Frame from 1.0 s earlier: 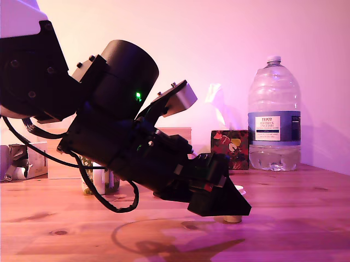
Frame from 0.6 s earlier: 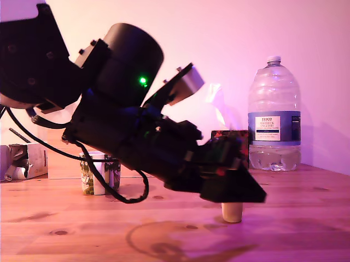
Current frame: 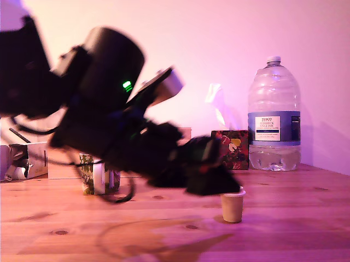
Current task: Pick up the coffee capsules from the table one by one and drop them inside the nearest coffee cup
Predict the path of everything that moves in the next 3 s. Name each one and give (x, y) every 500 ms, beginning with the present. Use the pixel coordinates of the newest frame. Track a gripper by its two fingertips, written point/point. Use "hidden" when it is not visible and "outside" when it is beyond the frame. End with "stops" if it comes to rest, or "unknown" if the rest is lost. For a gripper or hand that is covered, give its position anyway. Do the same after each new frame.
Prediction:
small beige coffee capsule: (232, 204) (232, 204) (232, 204) (232, 204) (232, 204) (229, 204) (218, 153)
black robot gripper: (239, 188)/(207, 183) (236, 186)/(203, 182) (249, 196)/(217, 191) (253, 213)/(222, 205) (252, 215)/(224, 206) (244, 215)/(226, 207) (231, 163)/(216, 158)

